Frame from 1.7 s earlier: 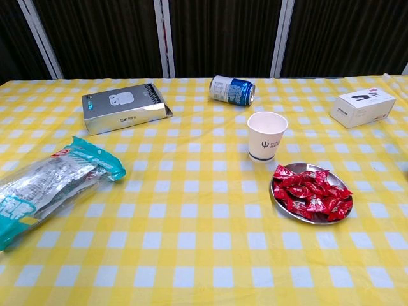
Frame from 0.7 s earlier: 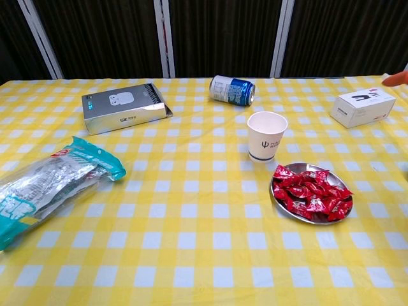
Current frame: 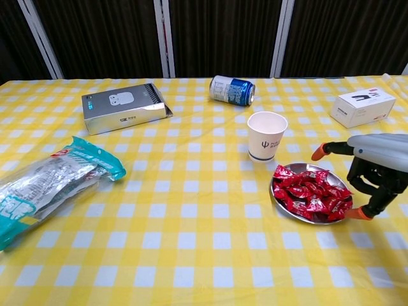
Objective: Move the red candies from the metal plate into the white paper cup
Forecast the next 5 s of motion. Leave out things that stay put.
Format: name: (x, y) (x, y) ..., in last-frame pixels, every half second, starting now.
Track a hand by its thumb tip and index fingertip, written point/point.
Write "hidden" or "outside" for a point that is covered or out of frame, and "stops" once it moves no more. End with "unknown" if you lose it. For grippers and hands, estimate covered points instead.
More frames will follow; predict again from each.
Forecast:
round metal plate: (311, 194) (311, 194) (312, 194) (315, 201) stops
red wrapped candy: (299, 191) (299, 191) (298, 193) (296, 178) (288, 143) (280, 108) (275, 98) hidden hidden hidden hidden
red wrapped candy: (340, 210) (340, 210) (339, 211) (336, 220) stops
red wrapped candy: (284, 173) (284, 173) (286, 173) (284, 186) (284, 188) stops
red wrapped candy: (315, 189) (315, 189) (318, 193) (319, 199) stops
red wrapped candy: (330, 203) (330, 203) (330, 202) (339, 206) stops
red wrapped candy: (316, 205) (316, 205) (317, 208) (314, 222) (311, 223) stops
red wrapped candy: (281, 193) (281, 193) (282, 196) (284, 203) stops
five-fingered robot hand: (345, 214)/(312, 159) (336, 216)/(306, 162) (324, 218)/(303, 180) (298, 194)/(294, 177) (285, 157)/(285, 144) (275, 121)/(276, 107) (273, 105)/(271, 97) (274, 106)/(267, 102) (283, 127)/(272, 106) (313, 183)/(290, 139) (331, 222)/(302, 170)

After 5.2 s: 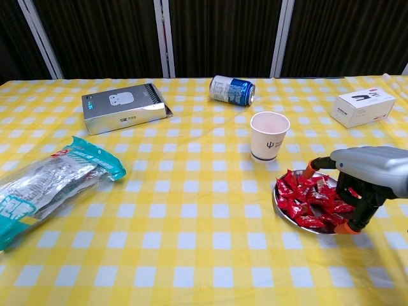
red wrapped candy: (334, 220) (329, 216) (325, 208) (316, 191) (312, 170) hidden (283, 114) (277, 118) hidden hidden hidden
red wrapped candy: (319, 200) (319, 200) (310, 199) (298, 195) stops
red wrapped candy: (340, 207) (338, 206) (337, 204) (335, 201) stops
five-fingered robot hand: (335, 229)/(305, 178) (331, 227)/(310, 185) (320, 211)/(311, 192) (306, 186)/(303, 182) (303, 162)/(301, 161) (303, 148)/(301, 148) (280, 119)/(279, 119) (266, 112)/(265, 111) (263, 122)/(260, 110) (269, 120)/(261, 99) (324, 199)/(297, 154)

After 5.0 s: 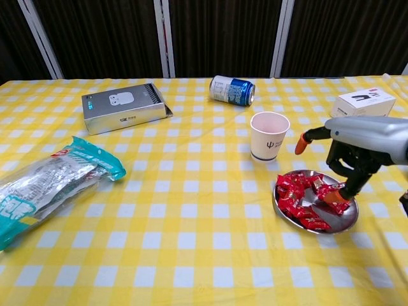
red wrapped candy: (286, 184) (286, 184) (285, 190) (285, 192) (288, 156) (281, 119) (270, 110) hidden hidden hidden hidden
red wrapped candy: (295, 193) (295, 193) (297, 193) (302, 193) (307, 194) stops
five-fingered robot hand: (324, 199)/(297, 154) (307, 209)/(282, 165) (294, 208)/(279, 179) (290, 195)/(283, 184) (291, 159)/(285, 151) (283, 123)/(279, 115) (271, 117)/(266, 109) (273, 123)/(265, 111) (293, 149)/(281, 131) (316, 194)/(299, 166) (314, 202)/(302, 179)

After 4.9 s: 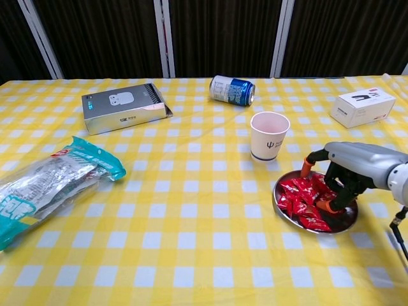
red wrapped candy: (302, 185) (294, 184) (298, 151) (289, 116) (275, 119) (267, 128) (263, 134) (263, 134) hidden hidden hidden
red wrapped candy: (309, 195) (312, 180) (315, 146) (306, 110) (290, 112) (290, 110) (289, 105) (276, 110) (264, 128) (269, 133) (269, 133)
red wrapped candy: (329, 196) (326, 205) stops
five-fingered robot hand: (317, 204)/(303, 178) (305, 194)/(301, 182) (306, 159)/(304, 150) (296, 124)/(296, 115) (281, 125)/(280, 117) (282, 122)/(277, 117) (282, 117)/(273, 111) (281, 112)/(270, 102) (280, 109)/(270, 98) (290, 120)/(278, 105) (317, 177)/(301, 151)

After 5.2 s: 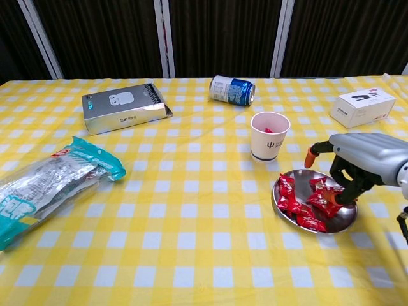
round metal plate: (315, 201) (315, 201) (317, 204) (319, 208) stops
red wrapped candy: (324, 203) (321, 200) (322, 196) (319, 196) (320, 198) (317, 176) (302, 132) (278, 110) (271, 120) (265, 127) (265, 127)
red wrapped candy: (287, 186) (287, 186) (288, 190) (288, 196) stops
red wrapped candy: (311, 223) (311, 223) (319, 226) (327, 231) stops
red wrapped candy: (300, 208) (300, 208) (306, 212) (311, 218) stops
red wrapped candy: (285, 204) (285, 204) (289, 208) (294, 216) stops
five-fingered robot hand: (323, 194)/(307, 168) (323, 198)/(310, 177) (324, 194)/(314, 185) (322, 195)/(312, 188) (320, 195)/(316, 190) (318, 172)/(315, 169) (304, 127)/(301, 124) (279, 106)/(277, 103) (273, 116)/(269, 110) (280, 129)/(271, 108) (311, 163)/(298, 132)

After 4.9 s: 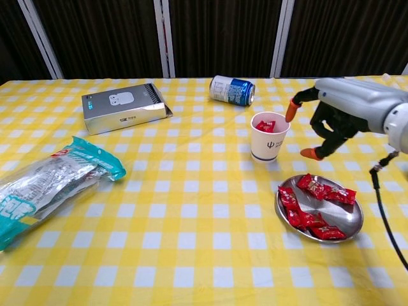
red wrapped candy: (340, 194) (340, 194) (340, 195) (339, 195) (341, 191) (335, 168) (309, 115) (279, 120) (274, 129) stops
red wrapped candy: (288, 197) (288, 197) (289, 195) (293, 189) stops
red wrapped candy: (328, 232) (328, 232) (328, 230) (328, 223) stops
red wrapped candy: (312, 219) (312, 219) (312, 218) (311, 211) stops
red wrapped candy: (295, 217) (295, 217) (294, 215) (294, 207) stops
five-fingered robot hand: (301, 152)/(288, 122) (339, 191)/(327, 162) (333, 202)/(324, 175) (332, 203)/(329, 185) (334, 193)/(333, 187) (328, 170)/(326, 164) (302, 117)/(302, 112) (275, 123)/(274, 118) (268, 128)/(261, 113) (280, 138)/(273, 115) (306, 186)/(296, 159)

